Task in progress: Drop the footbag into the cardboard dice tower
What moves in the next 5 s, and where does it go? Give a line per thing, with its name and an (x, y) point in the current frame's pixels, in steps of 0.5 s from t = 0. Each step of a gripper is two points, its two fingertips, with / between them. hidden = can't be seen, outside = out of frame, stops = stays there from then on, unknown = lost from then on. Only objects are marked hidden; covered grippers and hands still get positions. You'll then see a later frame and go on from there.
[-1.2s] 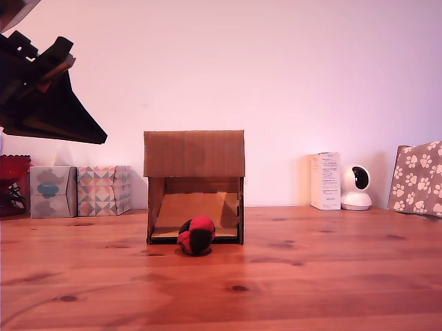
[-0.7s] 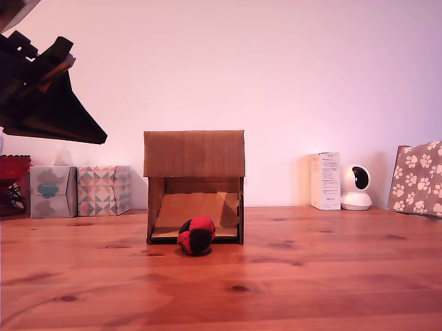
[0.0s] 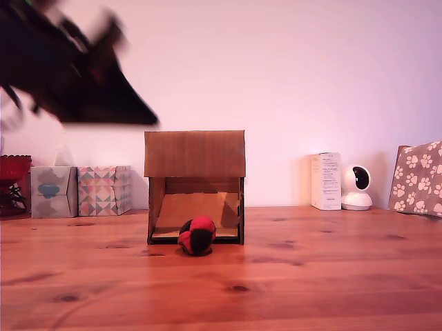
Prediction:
red and black footbag: (196, 236) (196, 236) (196, 236) (196, 236) (196, 236) (190, 216) (179, 177) (162, 90) (180, 65) (190, 97) (190, 140)
black robot gripper: (158, 120)/(155, 124) (185, 185)/(171, 188) (199, 206)/(151, 205) (215, 220)/(169, 221) (214, 242)/(178, 241) (204, 224)/(180, 227) (190, 184)/(175, 189) (174, 95)/(160, 101) (191, 71)/(177, 79) (199, 101)/(187, 107) (198, 115)/(187, 120)

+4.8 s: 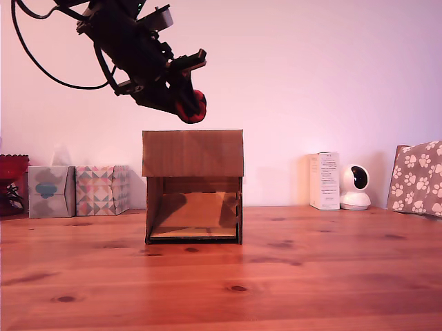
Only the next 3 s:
red and black footbag: (191, 107) (189, 189) (188, 238) stops
black robot gripper: (200, 111)/(188, 117) (196, 121)/(186, 125) (190, 118)/(183, 120) (162, 86)/(159, 89) (123, 61)/(120, 66) (115, 63)/(111, 69) (115, 63)/(111, 69)

